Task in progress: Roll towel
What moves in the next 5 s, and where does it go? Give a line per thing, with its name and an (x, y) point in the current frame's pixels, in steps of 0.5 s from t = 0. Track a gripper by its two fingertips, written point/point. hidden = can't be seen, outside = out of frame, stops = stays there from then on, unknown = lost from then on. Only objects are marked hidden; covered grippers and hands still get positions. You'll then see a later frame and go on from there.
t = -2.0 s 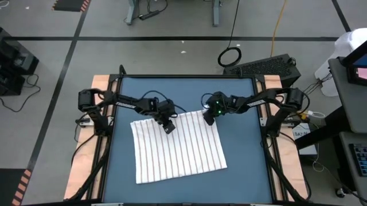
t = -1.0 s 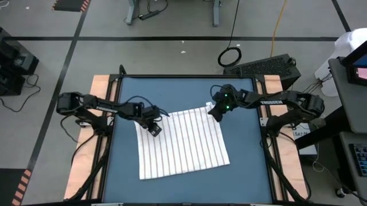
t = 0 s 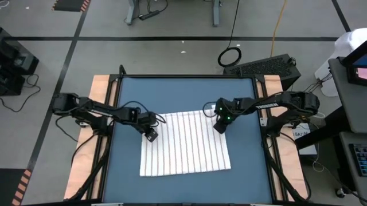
white striped towel: (185, 143) (190, 145) (190, 145) (190, 145) (192, 143) (192, 138) (190, 135) stops
robot's left gripper: (152, 132)/(154, 134) (158, 118)/(160, 120) (165, 128)/(166, 130) (161, 145)/(163, 147) (163, 145)/(165, 147) (166, 134)/(167, 136) (161, 130)/(162, 133) (153, 141)/(154, 143) (151, 131)/(152, 134) (154, 121)/(155, 124) (159, 125)/(160, 127)
robot's right gripper: (221, 128)/(221, 128) (229, 140)/(229, 140) (217, 131)/(217, 131) (223, 134)/(223, 134) (222, 137)/(222, 137) (220, 146)/(220, 146) (213, 142)/(213, 142) (216, 137)/(216, 137) (215, 153)/(215, 153) (212, 156)/(212, 156) (214, 153)/(214, 153)

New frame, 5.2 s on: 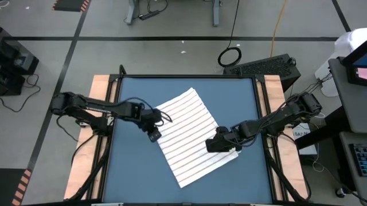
white striped towel: (189, 137) (189, 137) (189, 133) (188, 129) (184, 129) stops
robot's left gripper: (156, 131)/(158, 133) (155, 137)/(156, 139) (156, 127)/(158, 129) (153, 120)/(155, 122) (151, 116)/(152, 119) (154, 126)/(155, 129) (161, 138)/(163, 141) (161, 141)/(162, 143) (161, 141)/(162, 143) (162, 141)/(163, 144) (177, 141)/(178, 143)
robot's right gripper: (215, 151)/(215, 151) (218, 145)/(218, 145) (216, 156)/(216, 156) (212, 161)/(212, 161) (219, 166)/(222, 166) (218, 157)/(223, 157) (216, 162)/(220, 162) (216, 162)/(221, 162) (216, 161)/(219, 161) (216, 159)/(216, 159) (215, 157)/(215, 157)

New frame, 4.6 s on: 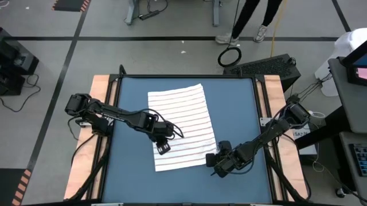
white striped towel: (181, 128) (181, 128) (181, 128) (181, 128) (179, 134) (178, 137) (178, 137) (178, 137) (178, 137) (177, 138) (175, 141)
robot's left gripper: (165, 141)/(166, 144) (177, 139)/(178, 142) (179, 104)/(180, 106) (160, 100)/(161, 102) (146, 116)/(147, 118) (167, 97)/(168, 100) (179, 76)/(178, 85) (183, 80)/(181, 88) (187, 88)/(185, 96) (175, 95)/(175, 100) (156, 115)/(157, 116)
robot's right gripper: (216, 160)/(216, 160) (213, 157)/(214, 157) (213, 158)/(213, 158) (216, 158)/(216, 158) (223, 156)/(224, 156) (221, 158)/(221, 158) (220, 159)/(220, 159) (220, 160)/(220, 160) stops

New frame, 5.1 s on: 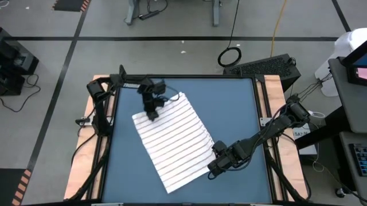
white striped towel: (174, 142) (172, 146) (171, 150) (171, 150) (171, 150) (171, 150) (171, 150) (170, 143) (170, 128) (174, 120) (178, 118)
robot's left gripper: (153, 120)/(153, 121) (149, 130)/(150, 130) (168, 100)/(169, 107) (171, 97)/(170, 103) (172, 99)/(171, 105) (172, 99)/(171, 104) (171, 104)/(171, 104) (166, 92)/(166, 92) (157, 82)/(157, 83) (148, 85)/(148, 85) (157, 78)/(157, 78)
robot's right gripper: (220, 161)/(221, 161) (222, 159)/(223, 159) (217, 161)/(217, 161) (217, 161)/(217, 160) (217, 161)/(217, 161) (216, 162)/(216, 162) (216, 162)/(216, 162) (214, 155)/(214, 155) (219, 128)/(219, 128) (215, 122)/(216, 122) (227, 118)/(227, 118)

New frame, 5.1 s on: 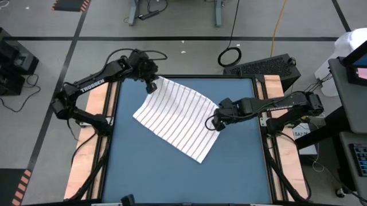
white striped towel: (179, 118) (174, 123) (173, 128) stops
robot's left gripper: (158, 77)/(158, 77) (142, 92)/(142, 92) (138, 103)/(138, 103) (143, 98)/(143, 98) (140, 100)/(140, 100) (138, 102)/(139, 104) (136, 102)/(137, 108) (139, 103)/(140, 108) (140, 104)/(141, 110) (139, 105)/(140, 110) (137, 108)/(138, 113)
robot's right gripper: (225, 118)/(225, 118) (211, 135)/(212, 135) (211, 152)/(211, 152) (209, 156)/(209, 156) (205, 156)/(205, 156) (202, 157)/(205, 155) (198, 160)/(203, 156) (198, 158)/(203, 154) (201, 154)/(206, 151) (204, 157)/(209, 154) (209, 157)/(213, 153)

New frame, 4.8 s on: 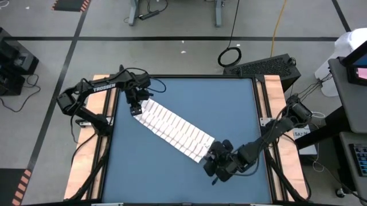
robot's left gripper: (136, 107)/(137, 112) (144, 109)/(145, 114) (153, 115)/(153, 121) (159, 119)/(159, 125) (158, 117)/(159, 123) (140, 104)/(141, 109) (140, 98)/(141, 103) (140, 103)/(140, 107) (138, 107)/(138, 107) (140, 97)/(140, 97) (152, 84)/(152, 84)
robot's right gripper: (204, 156)/(208, 152) (207, 154)/(213, 149) (204, 152)/(210, 148) (201, 153)/(206, 149) (202, 151)/(202, 150) (202, 153)/(202, 153) (202, 154)/(202, 154) (202, 154)/(202, 154) (202, 154)/(202, 154) (205, 153)/(205, 153) (218, 136)/(218, 136)

